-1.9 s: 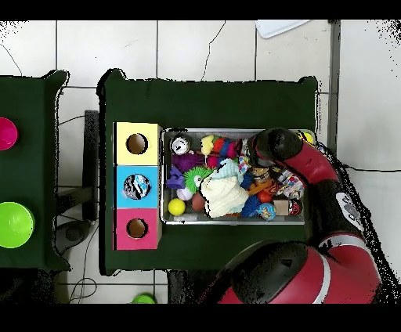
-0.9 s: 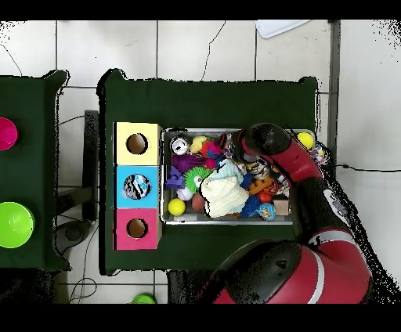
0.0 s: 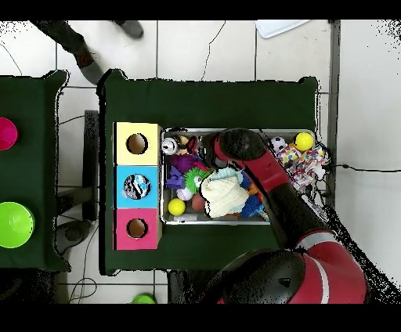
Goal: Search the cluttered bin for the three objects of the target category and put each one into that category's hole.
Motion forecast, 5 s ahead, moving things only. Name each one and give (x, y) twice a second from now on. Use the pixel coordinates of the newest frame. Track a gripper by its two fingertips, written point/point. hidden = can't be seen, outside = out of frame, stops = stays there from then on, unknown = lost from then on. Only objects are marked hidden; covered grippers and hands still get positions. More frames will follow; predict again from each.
pale yellow plush toy: (192, 144) (197, 144) (200, 144) (202, 144) (198, 143) stops
striped rubber caterpillar: (207, 154) hidden (211, 154) (215, 154) stops
small brown teddy bear: hidden hidden hidden hidden hidden hidden (259, 143) (255, 143) (251, 147) stops
green bowl: (11, 225) (11, 225) (11, 225) (11, 225) (11, 225) (11, 225) (11, 225) (11, 224) (11, 219) (16, 214) hidden
gripper: (184, 148)/(194, 151) (182, 155)/(193, 157) (200, 155)/(211, 154) (227, 154)/(239, 152) (251, 151)/(262, 148) (273, 149)/(285, 145) (288, 153)/(300, 149) (288, 155)/(300, 150) (286, 154)/(297, 150) (290, 153)/(298, 150) (296, 150)/(296, 150)

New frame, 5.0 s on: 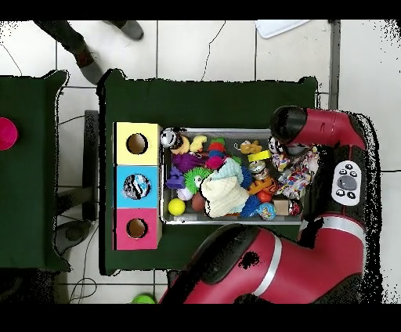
polka dot cloth: (294, 168) (289, 165) (282, 164) (278, 164) (273, 163) (268, 162) stops
small brown teddy bear: (251, 147) (251, 147) (244, 145) (240, 144) (234, 144) stops
gripper: (296, 150)/(296, 150) (281, 151)/(281, 151) (261, 151)/(261, 151) (256, 149)/(256, 149) (247, 150)/(248, 150) (236, 148)/(246, 149) (237, 145)/(248, 146) (244, 155)/(255, 156) (251, 161)/(263, 162) (267, 171)/(279, 171) (292, 181)/(305, 180)

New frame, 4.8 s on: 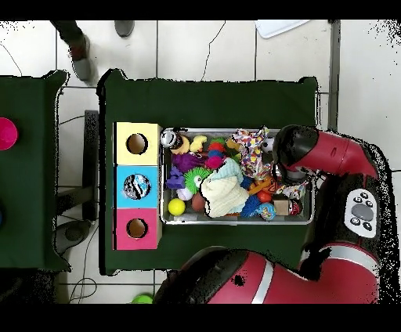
polka dot cloth: (268, 160) (267, 160) (267, 160) (267, 160) (267, 160) (266, 160) (264, 159) (263, 158) (263, 158) (260, 156) (256, 156)
mini basketball: hidden hidden (291, 150) (291, 150) (291, 150) (291, 150) (291, 150) (290, 149) (288, 147) (285, 145) (281, 145)
gripper: (282, 180)/(295, 179) (297, 181)/(310, 179) (301, 182)/(313, 181) (301, 181)/(313, 180) (301, 179)/(313, 179) (301, 171)/(313, 173) (293, 164)/(304, 167) (288, 162)/(299, 166) (296, 163)/(296, 163) (291, 160)/(291, 160) (282, 158)/(282, 158)

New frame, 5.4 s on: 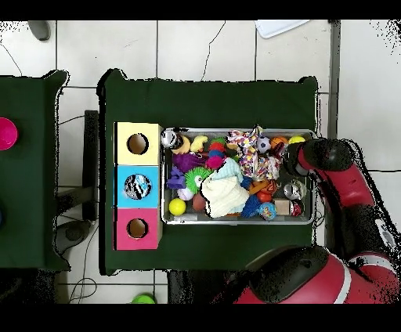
striped rubber caterpillar: (216, 153) (216, 153) (211, 153) stops
polka dot cloth: (253, 155) (249, 154) (241, 152) (233, 149) (236, 152) (243, 157) (246, 157) stops
small brown teddy bear: (232, 145) (231, 145) hidden hidden (226, 150) stops
mini soccer ball: (263, 145) (259, 144) (252, 143) (248, 144) stops
mini basketball: (279, 145) (275, 144) (270, 144) hidden hidden hidden hidden (277, 145) (277, 145) (277, 145) hidden
gripper: (276, 155)/(276, 155) (268, 154)/(268, 154) (254, 154)/(254, 154) (238, 153)/(238, 153) (246, 163)/(256, 166) (269, 164)/(281, 165) (282, 166)/(294, 166) (294, 168)/(307, 168) (300, 165)/(313, 165) (291, 168)/(305, 168) (276, 171)/(289, 172)

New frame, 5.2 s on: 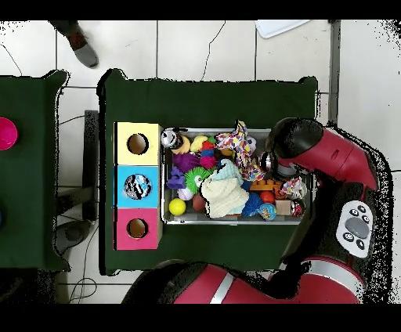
cream and light blue towel: (225, 190) (225, 190) (225, 190) (225, 190) (225, 190) (227, 189) (227, 188) (226, 187) (226, 187) (236, 191) (259, 185)
polka dot cloth: (247, 157) (247, 157) (247, 157) (247, 156) (251, 153) (255, 151) (256, 150) (256, 150) (256, 150) (256, 150) (259, 147)
dark soda can: (267, 162) (263, 162) (258, 165) (250, 169) (247, 171) hidden hidden hidden hidden hidden (249, 167)
gripper: (272, 171)/(285, 173) (265, 173)/(278, 176) (257, 176)/(269, 181) (245, 182)/(257, 187) (238, 182)/(248, 188) (237, 182)/(246, 188) (233, 181)/(241, 187) (233, 180)/(235, 181) (234, 181)/(236, 182) (248, 182)/(250, 182) (273, 170)/(276, 170)

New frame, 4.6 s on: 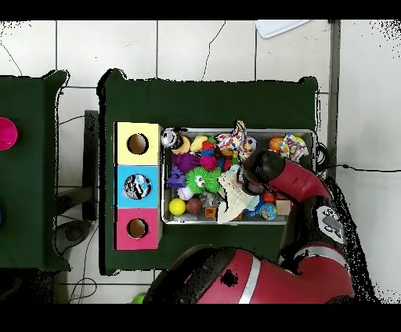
cream and light blue towel: (237, 192) (262, 184) (282, 178) (278, 179) (270, 178) (260, 177) (256, 176) stops
polka dot cloth: (256, 150) (259, 147) (262, 147) (262, 147) (262, 147) (262, 147) (262, 147) (263, 147) stops
gripper: (250, 182)/(252, 182) (276, 168)/(278, 169) (296, 164)/(308, 166) (294, 166)/(306, 169) (270, 183)/(281, 189) (259, 189)/(270, 196) (256, 189)/(265, 198) (251, 187)/(258, 198) (240, 190)/(245, 201) (227, 191)/(231, 203) (222, 188)/(226, 199)

